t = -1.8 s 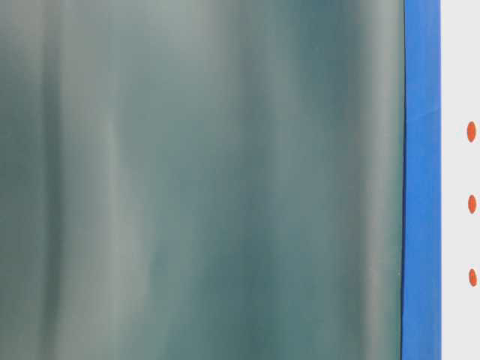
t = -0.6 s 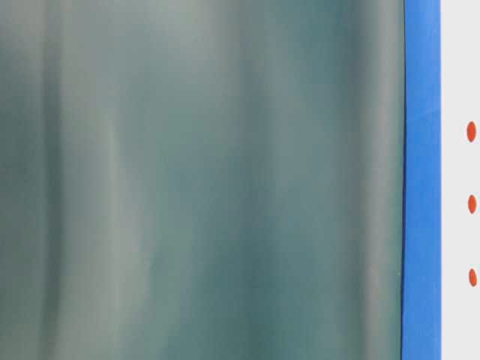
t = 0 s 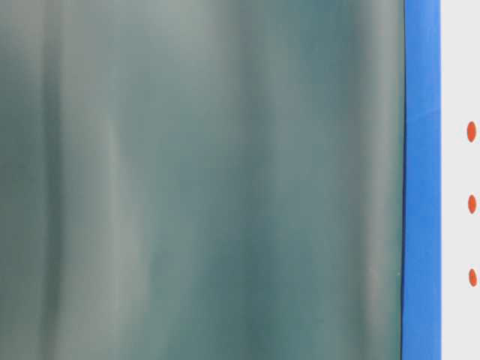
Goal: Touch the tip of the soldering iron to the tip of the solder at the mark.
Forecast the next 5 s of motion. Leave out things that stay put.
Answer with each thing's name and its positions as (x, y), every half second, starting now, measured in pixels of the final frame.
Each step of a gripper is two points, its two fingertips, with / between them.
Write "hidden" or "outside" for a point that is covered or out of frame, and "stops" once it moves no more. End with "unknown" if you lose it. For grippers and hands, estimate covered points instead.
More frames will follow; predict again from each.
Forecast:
red-handled soldering iron: hidden hidden hidden hidden hidden hidden (432, 51) (393, 68) (384, 75) (393, 75) (400, 80)
yellow solder wire: hidden hidden hidden hidden hidden hidden (461, 303) (423, 293) (427, 298) (459, 313) (478, 322)
right gripper: outside outside outside outside outside outside outside (388, 25)/(395, 12) (393, 25)/(400, 12) (401, 25)/(408, 12) (408, 36)/(415, 23)

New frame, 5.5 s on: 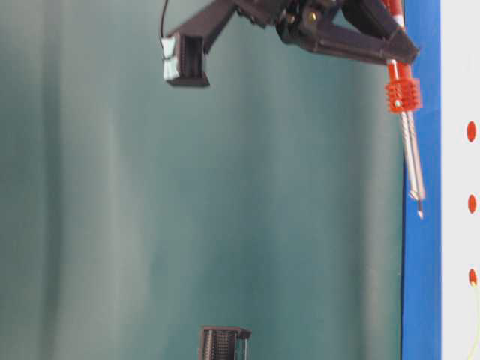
red-handled soldering iron: (403, 94) (427, 128) (437, 146) (440, 146) (440, 146) (440, 146) (440, 146) (440, 146) (440, 146) (402, 105) (388, 86)
yellow solder wire: (478, 322) (478, 322) (477, 322) (478, 320) (478, 319) (478, 319) (462, 321) (442, 322) (409, 339) (403, 343) (407, 329)
right gripper: (413, 62)/(419, 49) (435, 109)/(441, 97) (446, 129)/(452, 116) (450, 130)/(457, 116) (451, 130)/(457, 115) (451, 130)/(457, 115) (451, 130)/(457, 115) (451, 130)/(457, 115) (451, 130)/(457, 115) (410, 79)/(416, 67) (394, 51)/(401, 39)

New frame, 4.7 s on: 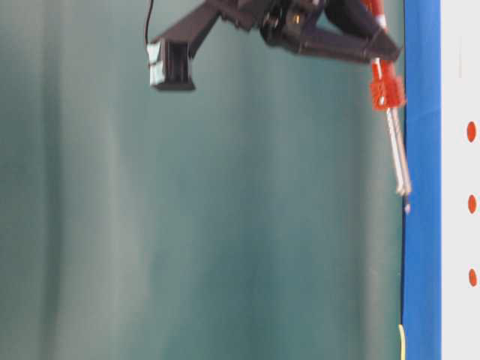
red-handled soldering iron: (388, 90) (388, 84) (397, 82) (410, 82) (423, 81) (442, 84) (448, 85) stops
yellow solder wire: (403, 343) (409, 322) (422, 309) (439, 298) (456, 287) (461, 283) (460, 279) stops
right gripper: (395, 61)/(401, 49) (394, 47)/(401, 34) (403, 43)/(410, 30) (417, 43)/(424, 30) (430, 43)/(437, 30) (450, 48)/(456, 34) (457, 51)/(463, 36) stops

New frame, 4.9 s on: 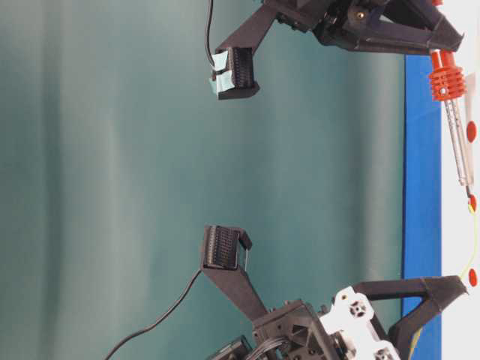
red-handled soldering iron: (448, 85) (447, 85) (446, 85) (396, 58) (388, 46) (390, 45) (400, 45) (412, 45) (431, 44) (448, 45) (451, 47)
yellow solder wire: (460, 278) (432, 285) (403, 291) (397, 292) (393, 294) (383, 266) (401, 249) (417, 241) stops
left gripper: (458, 277)/(467, 290) (424, 294)/(432, 308) (390, 312)/(398, 325) (383, 316)/(391, 328) (383, 308)/(391, 321) (395, 249)/(403, 260) (427, 215)/(435, 227) (451, 199)/(459, 212) stops

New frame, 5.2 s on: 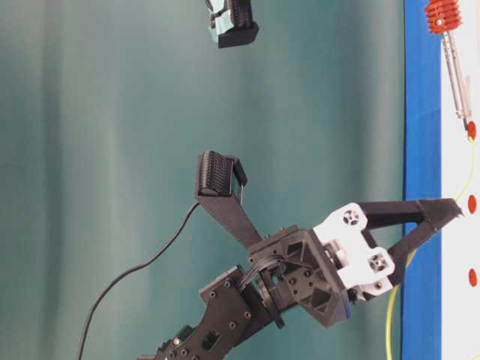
red-handled soldering iron: (450, 47) (451, 45) (451, 45) (451, 45) (451, 45) (451, 45) (449, 46) (397, 52) (338, 47) (337, 57) hidden
yellow solder wire: (419, 241) (419, 241) (419, 241) (419, 241) (419, 241) (397, 249) (349, 277) (335, 295) (327, 308) (355, 319) hidden
left gripper: (453, 200)/(461, 212) (453, 200)/(461, 212) (453, 200)/(461, 213) (453, 200)/(461, 213) (453, 199)/(461, 212) (425, 212)/(433, 224) (345, 286)/(353, 299) (321, 332)/(329, 344) (310, 355)/(318, 358) outside outside

